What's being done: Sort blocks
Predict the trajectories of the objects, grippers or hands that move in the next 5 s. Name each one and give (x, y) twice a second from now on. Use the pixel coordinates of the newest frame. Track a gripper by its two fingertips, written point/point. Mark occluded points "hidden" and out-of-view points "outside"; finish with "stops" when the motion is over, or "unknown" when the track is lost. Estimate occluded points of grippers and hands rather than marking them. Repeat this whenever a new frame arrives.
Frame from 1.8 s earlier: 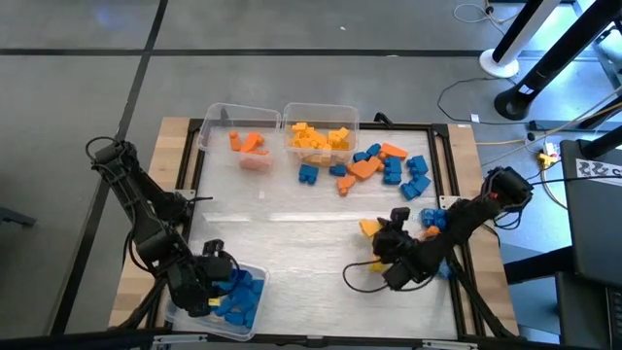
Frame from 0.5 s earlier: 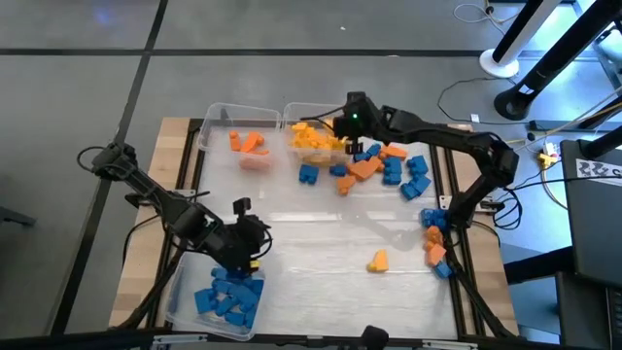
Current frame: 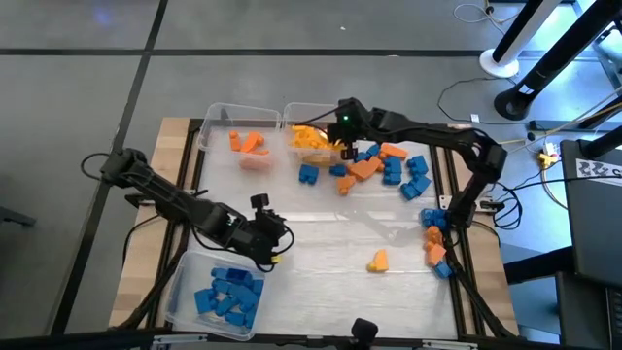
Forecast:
orange block: (345, 184) (345, 184) (345, 184) hidden hidden (346, 186) (347, 188) (348, 192) hidden hidden (347, 202)
robot's right gripper: (334, 130)/(334, 127) (334, 135)/(334, 124) (347, 147)/(345, 134) (353, 200)/(345, 189) (352, 190)/(347, 179) (353, 185)/(348, 174) (357, 184)/(353, 173) (361, 189)/(358, 178) (354, 188)/(352, 176) (352, 188)/(350, 177) (348, 200)/(346, 188)

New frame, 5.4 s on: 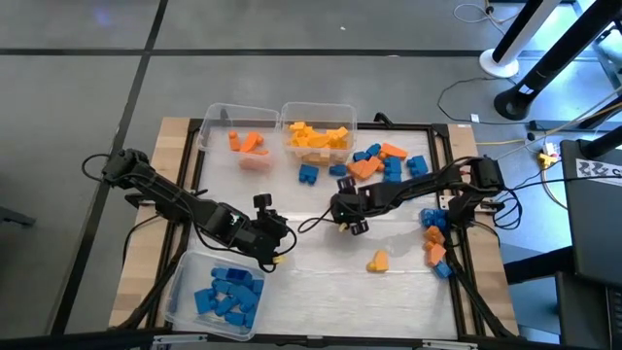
robot's left gripper: (288, 220)/(289, 229) (288, 220)/(289, 229) (288, 220)/(289, 229) (288, 220)/(289, 229) (288, 220)/(289, 229) (288, 220)/(289, 229) (288, 220)/(289, 229) (311, 221)/(313, 230) (321, 208)/(324, 215) (322, 200)/(326, 205) (326, 201)/(330, 206)
robot's right gripper: (344, 210)/(341, 199) (343, 206)/(339, 195) (343, 203)/(338, 193) (343, 201)/(337, 191) (341, 200)/(334, 191) (335, 197)/(328, 188) (336, 199)/(330, 189) (344, 200)/(339, 189) (368, 181)/(366, 169) (379, 174)/(379, 161) (382, 178)/(381, 165)

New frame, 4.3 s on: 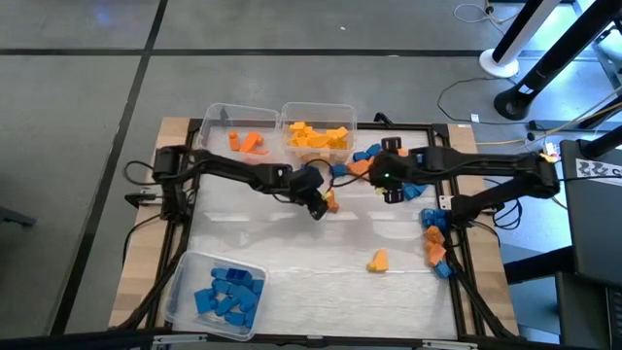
orange block: (329, 202) (331, 200) (332, 199) (335, 196) (327, 175) (272, 137) (261, 137) (262, 142) stops
robot's left gripper: (319, 201)/(324, 206) (324, 202)/(329, 206) (329, 204)/(329, 204) (331, 205)/(331, 205) (326, 187)/(326, 187) (268, 144)/(268, 144) (251, 135)/(252, 136) (249, 139)/(255, 144) stops
robot's right gripper: (378, 175)/(377, 162) (380, 176)/(379, 163) (384, 179)/(383, 167) (382, 180)/(381, 167) (380, 197)/(377, 184) (378, 202)/(376, 189) (388, 223)/(388, 210) (416, 229)/(420, 216) (424, 231)/(423, 218) (428, 236)/(425, 224) (430, 234)/(428, 225)

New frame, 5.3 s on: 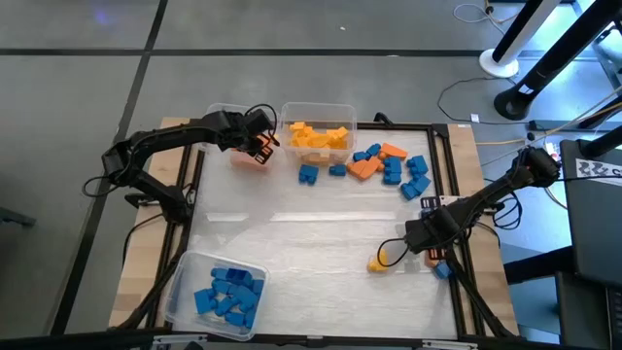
robot's right gripper: (430, 234)/(429, 225) (429, 237)/(428, 224) (435, 247)/(434, 231) (434, 253)/(436, 238) (419, 257)/(422, 242) (431, 249)/(432, 233) (436, 250)/(437, 234) (437, 251)/(438, 235) (438, 252)/(439, 236) (437, 250)/(437, 242) (436, 250)/(437, 242)

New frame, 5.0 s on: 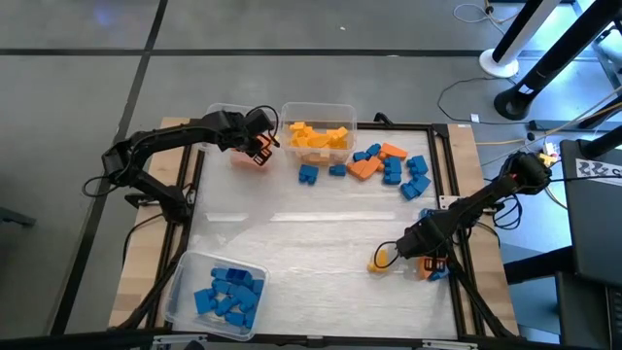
orange rounded block: hidden hidden hidden (374, 214) (309, 171) (260, 131) (257, 137) stops
robot's left gripper: (248, 140)/(254, 145) (246, 135)/(252, 140) (238, 134)/(245, 139) (240, 160)/(244, 166) (251, 184)/(255, 192) (269, 215)/(269, 224) (266, 224)/(265, 233) (267, 226)/(267, 235) (293, 243)/(291, 252) (327, 245)/(325, 254) (363, 252)/(361, 261)
robot's right gripper: (436, 250)/(437, 242) (428, 247)/(428, 239) (410, 239)/(411, 231) (377, 217)/(379, 209) (314, 175)/(317, 166) (266, 136)/(268, 127) (256, 131)/(259, 121) (265, 137)/(268, 118) (317, 147)/(315, 127) (362, 178)/(360, 157) (375, 203)/(374, 182)

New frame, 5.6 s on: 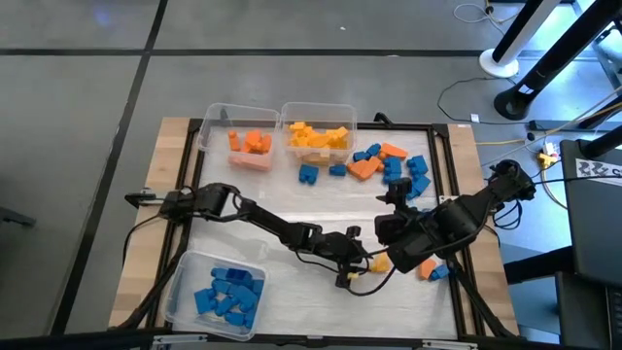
yellow rounded block: (378, 262) (378, 262) (379, 262) (382, 262) (383, 262) (383, 262) (383, 262) (382, 257) (372, 219) (349, 158) (330, 122)
robot's left gripper: (372, 259)/(370, 270) (373, 258)/(371, 272) (373, 259)/(371, 273) (378, 261)/(376, 275) (376, 256)/(376, 270) (379, 258)/(378, 271) (378, 261)/(377, 269) (380, 260)/(380, 268) (372, 210)/(372, 219) (339, 156)/(341, 164) (316, 122)/(320, 129)

